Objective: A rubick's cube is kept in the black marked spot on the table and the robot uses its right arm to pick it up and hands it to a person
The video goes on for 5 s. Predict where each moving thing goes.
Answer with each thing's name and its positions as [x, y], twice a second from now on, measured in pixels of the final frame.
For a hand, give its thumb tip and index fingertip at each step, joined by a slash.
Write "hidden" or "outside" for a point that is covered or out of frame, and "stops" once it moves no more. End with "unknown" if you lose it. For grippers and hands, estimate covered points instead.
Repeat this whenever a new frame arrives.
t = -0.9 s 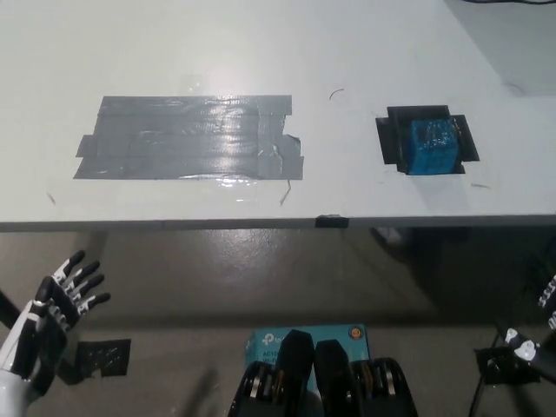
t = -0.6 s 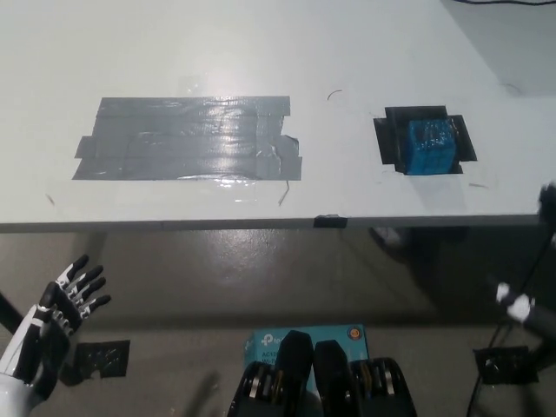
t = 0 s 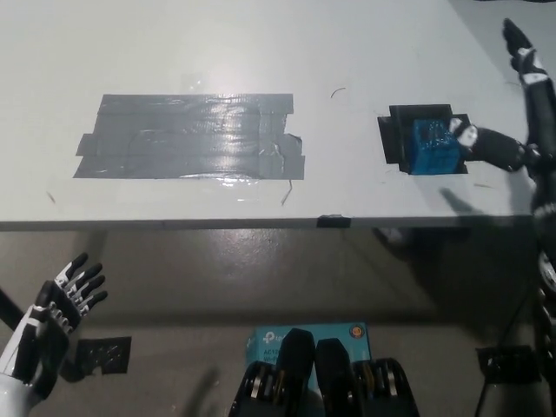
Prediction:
blue cube: [434, 147] [434, 147] [434, 147] [431, 143] [429, 138] [431, 121] [448, 61] [477, 0] hidden [390, 0] [363, 16]
left robot hand: [50, 282]/[85, 255] [45, 281]/[84, 254] [44, 278]/[84, 249] [45, 276]/[85, 247] [44, 267]/[86, 237] [45, 262]/[85, 232] [47, 261]/[86, 230] [50, 262]/[86, 230] [59, 263]/[87, 230] [65, 260]/[88, 227] [67, 258]/[89, 225]
right robot hand: [452, 123]/[507, 21] [416, 130]/[460, 62] [404, 160]/[449, 96] [400, 163]/[444, 99] [404, 132]/[433, 97] [408, 110]/[446, 72] [422, 49]/[476, 24] [437, 0]/[502, 0] outside [349, 3]/[387, 0] [333, 21]/[366, 0]
human hand: outside outside outside outside outside outside [344, 0]/[353, 13] [325, 53]/[339, 98] [302, 52]/[327, 115] [296, 22]/[320, 87] [331, 12]/[331, 70]

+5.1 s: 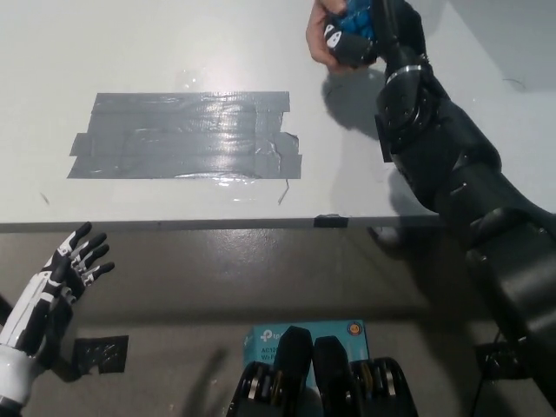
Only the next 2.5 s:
blue cube: [356, 20] [336, 56] [347, 7] hidden hidden hidden
left robot hand: [67, 258]/[89, 224] [66, 257]/[89, 224] [65, 257]/[89, 224] [67, 259]/[90, 229] [67, 262]/[103, 234] [121, 303]/[157, 263]
right robot hand: [329, 25]/[361, 0] [314, 70]/[337, 11] [339, 61]/[381, 1] [349, 128]/[379, 35] [378, 280]/[403, 175] [372, 362]/[408, 251]
human hand: [341, 10]/[334, 67] [330, 44]/[319, 90] [338, 5]/[330, 18] outside outside outside

